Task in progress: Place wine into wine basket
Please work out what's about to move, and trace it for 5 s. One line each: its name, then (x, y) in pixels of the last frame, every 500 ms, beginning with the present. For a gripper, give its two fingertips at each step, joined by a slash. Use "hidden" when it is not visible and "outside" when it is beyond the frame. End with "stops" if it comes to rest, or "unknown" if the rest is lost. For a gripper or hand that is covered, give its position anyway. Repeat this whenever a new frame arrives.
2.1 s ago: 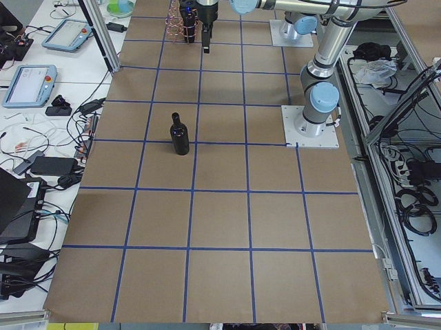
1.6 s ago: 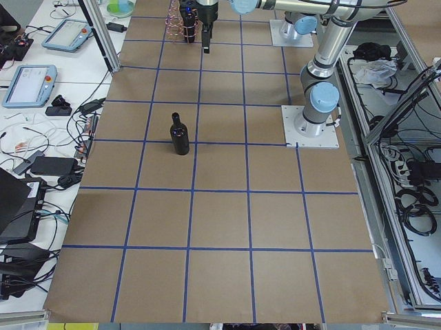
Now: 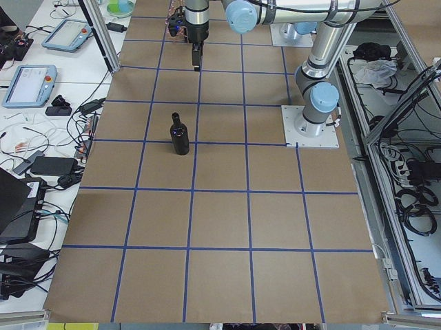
dark wine bottle: (179, 136) (179, 136) (179, 136) (179, 136) (179, 136) (179, 136) (179, 136) (179, 136) (178, 133) (178, 119) (180, 94)
robot's left gripper: (197, 72)/(200, 57) (192, 87)/(194, 71) (177, 106)/(180, 88) (169, 123)/(172, 105) (171, 129)/(173, 112) (174, 130)/(176, 115) (179, 129)/(181, 117) (180, 128)/(181, 119) (180, 127)/(181, 120) (179, 113)/(180, 107) (182, 81)/(182, 76)

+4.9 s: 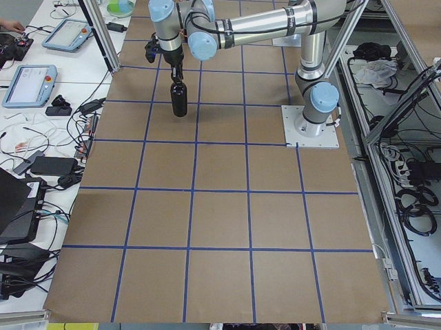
dark wine bottle: (178, 96) (196, 75) (209, 64) (221, 62) (227, 60) (229, 58) (231, 58) stops
robot's left gripper: (181, 85)/(181, 79) (196, 61)/(196, 56) (215, 51)/(215, 46) (224, 49)/(225, 45) (229, 49)/(229, 44) (231, 47)/(231, 42) (232, 48)/(232, 43) (233, 49)/(233, 45) (233, 50)/(233, 45) (233, 51)/(233, 44) (230, 49)/(230, 36)

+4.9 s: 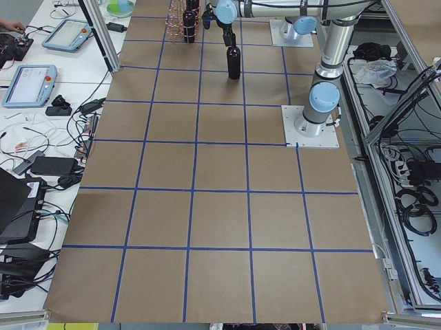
robot's left gripper: (231, 49)/(231, 36) (216, 44)/(216, 29) (199, 58)/(200, 44) (200, 66)/(200, 53) (202, 65)/(203, 52) stops
robot's right gripper: outside outside (220, 10)/outside (230, 31)/(232, 20) (232, 42)/(234, 30) (233, 44)/(235, 34) (234, 43)/(235, 39) (231, 38)/(231, 37) (225, 24)/(226, 23) (230, 35)/(232, 28) (233, 43)/(234, 36)

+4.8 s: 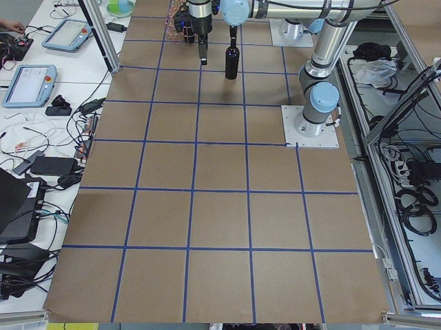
dark wine bottle: (232, 60) (232, 60) (232, 60) (231, 59) (229, 57) (224, 38) (218, 16) hidden hidden hidden hidden
robot's right gripper: (233, 42)/(234, 34) (233, 43)/(233, 37) (233, 44)/(233, 38) (232, 44)/(233, 40) (231, 42)/(231, 38) (226, 22)/(226, 18) outside outside outside outside outside

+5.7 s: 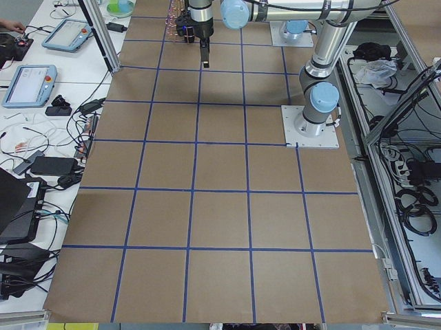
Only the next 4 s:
robot's left gripper: (207, 68)/(207, 55) (208, 68)/(208, 55) (206, 68)/(206, 55) (206, 68)/(206, 55) (206, 68)/(206, 55) (206, 68)/(206, 55) (206, 59)/(207, 47) (209, 49)/(211, 37) (210, 49)/(211, 37)

